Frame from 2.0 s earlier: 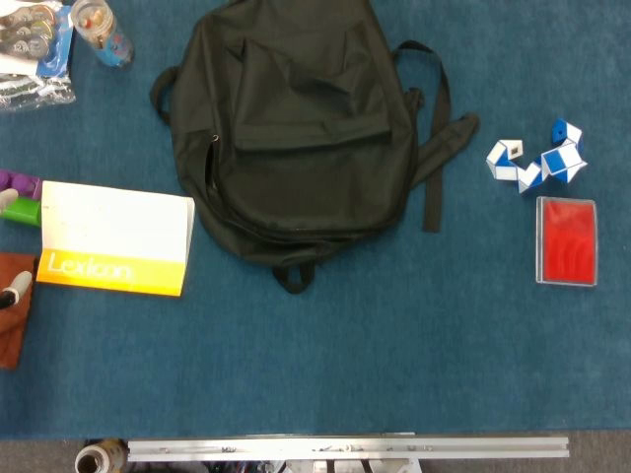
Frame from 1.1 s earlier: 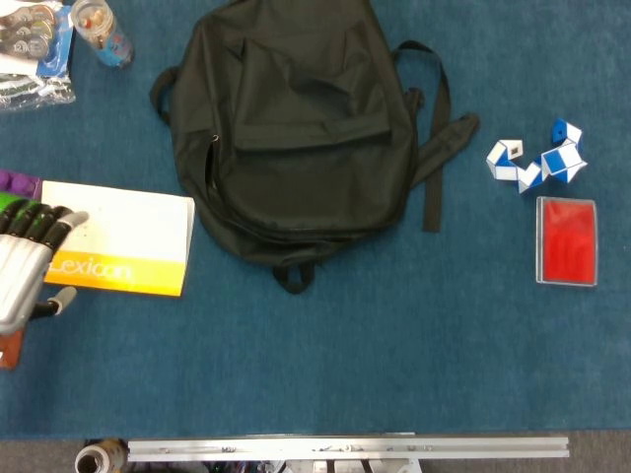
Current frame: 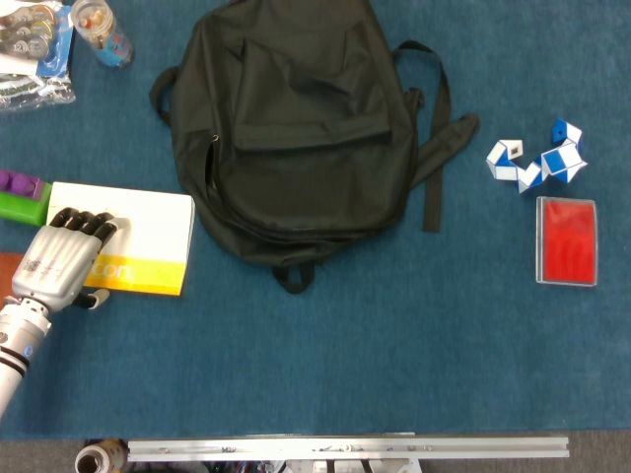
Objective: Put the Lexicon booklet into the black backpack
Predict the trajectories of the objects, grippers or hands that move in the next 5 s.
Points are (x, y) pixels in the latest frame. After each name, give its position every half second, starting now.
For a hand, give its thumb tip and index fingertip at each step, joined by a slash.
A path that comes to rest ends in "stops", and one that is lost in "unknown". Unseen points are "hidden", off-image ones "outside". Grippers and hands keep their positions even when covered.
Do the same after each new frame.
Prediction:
white and yellow Lexicon booklet: (117, 237) (121, 236) (132, 215) (136, 200) (133, 196) (126, 205) (134, 220) (140, 230) (138, 232) (134, 230) (139, 232)
left robot hand: (107, 292)/(121, 224) (112, 288)/(128, 220) (120, 264)/(131, 214) (125, 240)/(130, 217) (129, 222)/(131, 208) (124, 229)/(126, 213) (122, 249)/(125, 233) (124, 260)/(128, 245) (122, 261)/(126, 247) (117, 259)/(121, 245) (121, 262)/(126, 247)
right robot hand: outside outside outside outside outside outside (492, 276)/(457, 199) (434, 260)/(398, 191) (376, 247)/(337, 186) (354, 229)/(320, 167) (356, 184)/(329, 136)

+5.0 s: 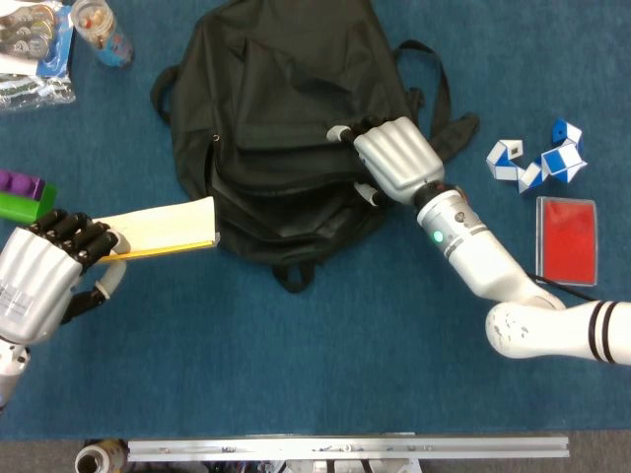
white and yellow Lexicon booklet: (139, 232) (137, 230) (156, 230) (207, 228) (250, 220) (258, 209) (292, 203) (315, 202) (321, 192) (321, 181) (297, 163)
left robot hand: (121, 262)/(126, 247) (120, 260)/(124, 246) (135, 259)/(140, 244) (179, 256)/(186, 240) (222, 242)/(230, 228) (235, 228)/(242, 213) (267, 222)/(274, 208) (296, 218)/(303, 205) (303, 214)/(310, 201) (304, 203)/(311, 189) (292, 188)/(297, 176)
right robot hand: (356, 184)/(329, 136) (345, 194)/(322, 162) (336, 169)/(321, 141) (319, 129)/(312, 98) (303, 109)/(301, 77) (305, 102)/(303, 72) (300, 99)/(297, 69) (294, 100)/(291, 70) (296, 94)/(294, 64) (299, 89)/(297, 59) (301, 88)/(299, 58)

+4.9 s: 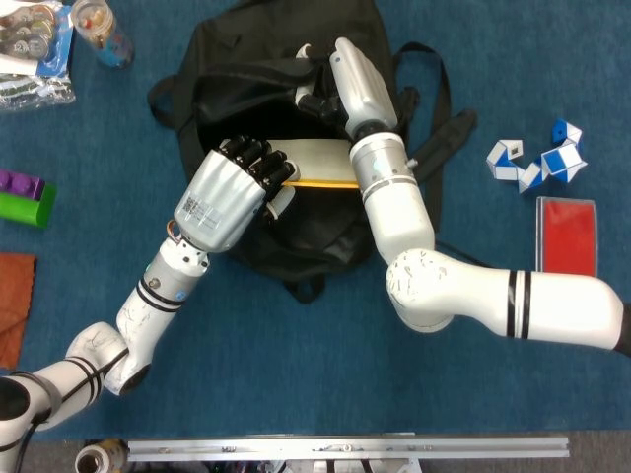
white and yellow Lexicon booklet: (298, 164) (294, 163) (285, 144) (301, 158) (311, 165) (297, 145) (290, 143) (291, 151) (291, 158) (291, 161) (289, 163)
left robot hand: (291, 188)/(296, 175) (297, 189)/(300, 176) (295, 171)/(298, 159) (314, 187)/(318, 176) (326, 196)/(333, 186) (308, 174)/(315, 159) (301, 167)/(307, 150) (301, 183)/(309, 164) (302, 197)/(320, 154) (287, 207)/(315, 143) (273, 206)/(300, 143)
right robot hand: (301, 88)/(299, 58) (302, 88)/(300, 58) (305, 82)/(303, 53) (303, 78)/(302, 50) (304, 77)/(303, 48) (304, 78)/(303, 49) (304, 79)/(303, 51) (308, 81)/(307, 53) (312, 80)/(311, 51) stops

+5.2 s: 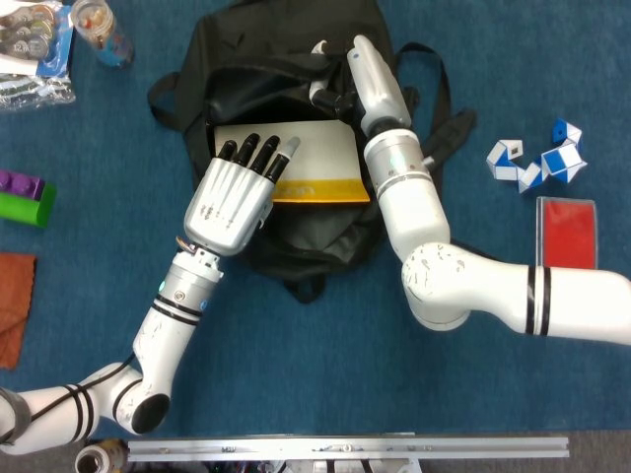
left robot hand: (270, 203)/(297, 139) (268, 203)/(295, 139) (267, 206)/(293, 143) (264, 199)/(289, 135) (256, 200)/(278, 135) (220, 212)/(234, 145) (160, 213)/(164, 135) (137, 211)/(135, 130) (127, 207)/(121, 123) (121, 203)/(113, 117) (108, 204)/(98, 118)
right robot hand: (315, 83)/(314, 54) (317, 82)/(315, 53) (317, 83)/(315, 55) (315, 88)/(312, 58) (321, 84)/(319, 55) (326, 83)/(324, 53) (322, 100)/(318, 71) (301, 145)/(292, 103) (290, 184)/(287, 98) (305, 191)/(294, 83) (387, 172)/(377, 88)

